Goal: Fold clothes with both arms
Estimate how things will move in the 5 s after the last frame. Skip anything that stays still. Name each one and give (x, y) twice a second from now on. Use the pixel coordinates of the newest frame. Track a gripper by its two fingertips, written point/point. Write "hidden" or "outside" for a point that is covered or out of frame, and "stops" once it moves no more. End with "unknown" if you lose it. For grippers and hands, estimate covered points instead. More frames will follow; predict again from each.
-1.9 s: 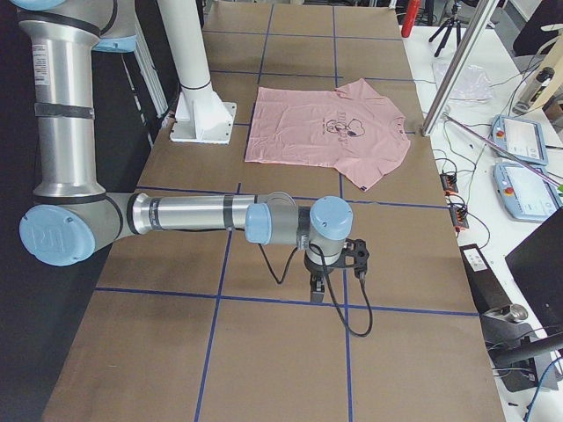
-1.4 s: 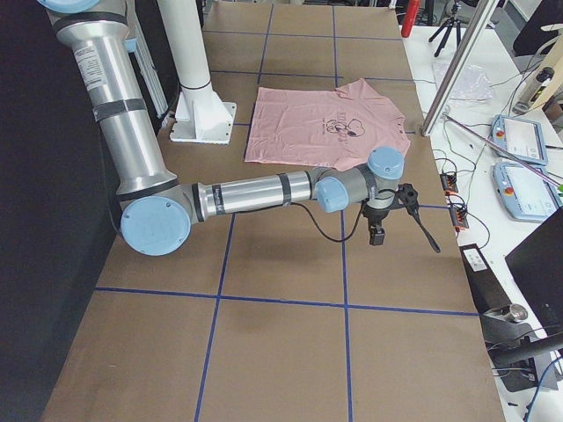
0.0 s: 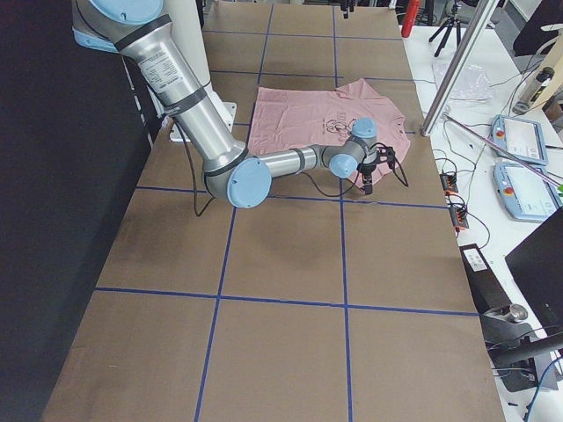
robot's left gripper: (351, 14)/(345, 20) (351, 14)/(345, 21) (351, 15)/(345, 21) (351, 15)/(345, 21) (352, 15)/(346, 21) (352, 15)/(346, 21) (355, 17)/(349, 23) (361, 40)/(360, 47) (362, 63)/(363, 71) (361, 74)/(363, 83) (361, 77)/(363, 84)
robot's right gripper: (365, 176)/(367, 194) (365, 180)/(367, 193) (366, 181)/(367, 187) (367, 172)/(367, 172) (367, 145)/(367, 146) (369, 136)/(369, 136) (368, 128)/(370, 137) (353, 120)/(354, 136) (345, 127)/(346, 145) (344, 132)/(345, 150) (344, 133)/(345, 150)

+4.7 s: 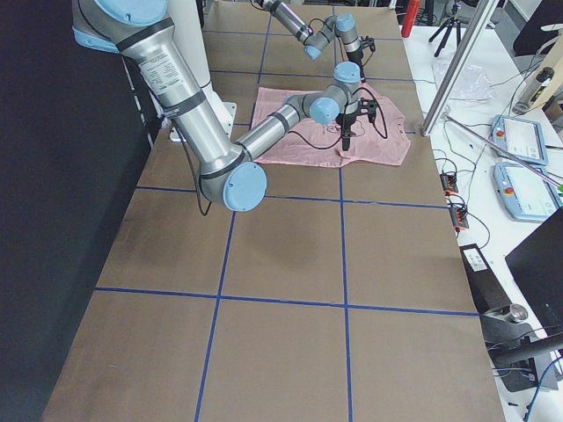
robot's left gripper: (361, 75)/(363, 84) (362, 79)/(363, 84) (363, 82)/(363, 82) (364, 82)/(364, 82) (372, 99)/(372, 99) (369, 106)/(372, 108) (355, 98)/(360, 104) (326, 73)/(328, 78) (308, 51)/(308, 55) stops
robot's right gripper: (344, 133)/(345, 150) (345, 133)/(345, 150) (345, 133)/(345, 151) (345, 134)/(346, 151) (345, 134)/(346, 152) (345, 135)/(346, 152) (336, 137)/(337, 155) (293, 140)/(289, 158) (255, 137)/(250, 153) (252, 145)/(247, 161) (253, 149)/(248, 164)

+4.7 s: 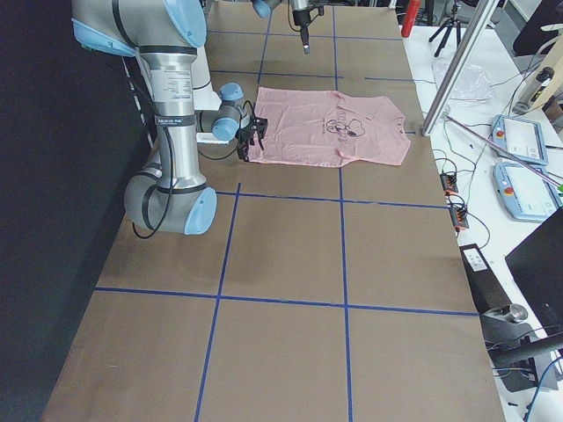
robot's left gripper: (307, 51)/(307, 55) (307, 51)/(307, 55) (307, 51)/(307, 56) (308, 52)/(308, 57) (308, 53)/(308, 57) (298, 59)/(301, 65) (268, 79)/(274, 88) (258, 88)/(264, 97) stops
robot's right gripper: (253, 147)/(248, 163) (253, 150)/(248, 165) (253, 153)/(249, 165) (253, 157)/(251, 162) (252, 158)/(252, 158) (254, 149)/(254, 150) (255, 147)/(255, 147) stops

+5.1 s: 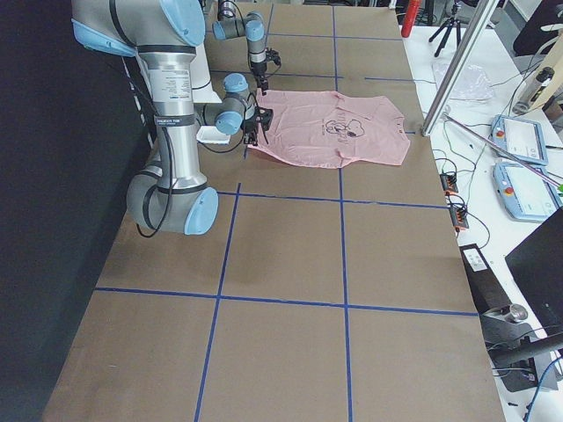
pink T-shirt: (329, 128) (329, 128) (329, 128) (315, 125) (295, 122) (303, 124) (315, 125) (322, 126) (326, 126) stops
robot's left gripper: (259, 88)/(264, 96) (261, 91)/(263, 94) (261, 87)/(261, 87) (253, 71)/(253, 71) (233, 58)/(233, 58) (260, 62)/(260, 62) (305, 68)/(305, 68) (339, 74)/(339, 75) (345, 79)/(345, 79) stops
robot's right gripper: (256, 145)/(256, 145) (256, 145)/(256, 146) (255, 142)/(255, 143) (242, 135)/(242, 136) (223, 129)/(223, 129) (264, 132)/(264, 133) (317, 138)/(317, 138) (349, 152)/(350, 152) (360, 153)/(360, 153) (360, 146)/(360, 147) (359, 141)/(360, 149)

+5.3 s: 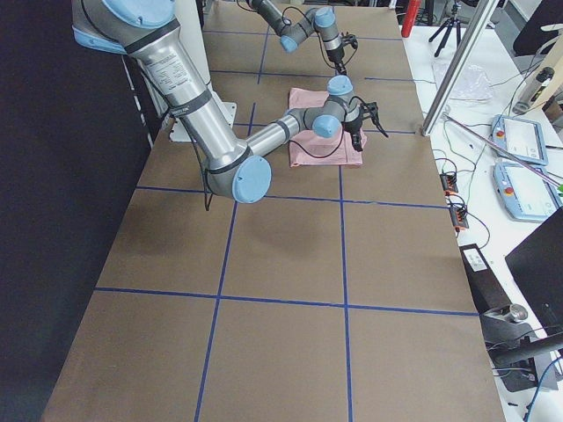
pink T-shirt: (327, 127) (327, 127) (327, 127) (327, 127) (327, 127) (327, 127) (327, 127) (327, 127) (326, 127) (309, 137) (292, 146)
robot's left gripper: (343, 80)/(345, 83) (337, 72)/(342, 80) (335, 68)/(339, 75) (334, 66)/(339, 73) (333, 65)/(339, 71) stops
robot's right gripper: (358, 138)/(359, 151) (341, 131)/(340, 149) (308, 142)/(302, 159) (296, 149)/(290, 164) (296, 151)/(291, 167) (298, 151)/(293, 167) (298, 154)/(294, 167) (298, 160)/(296, 166) (297, 162)/(297, 162) (285, 165)/(285, 166) (241, 167)/(241, 167)

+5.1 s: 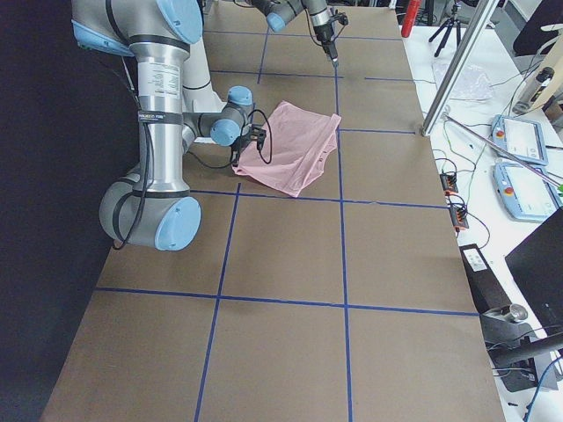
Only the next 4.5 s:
pink T-shirt: (289, 148) (286, 150) (282, 152) (279, 153) (279, 153) (279, 153) (279, 153) (280, 152) (288, 142) (295, 135)
robot's left gripper: (331, 62)/(336, 68) (327, 65)/(332, 70) (306, 80)/(313, 87) (284, 94)/(293, 102) (277, 99)/(286, 109) (277, 101)/(285, 110) (278, 104)/(283, 110) (280, 107)/(281, 107) (297, 99)/(298, 99) (325, 95)/(326, 95)
robot's right gripper: (236, 166)/(236, 166) (221, 155)/(219, 160) (253, 120)/(247, 137) (282, 117)/(275, 136) (291, 114)/(284, 134) stops

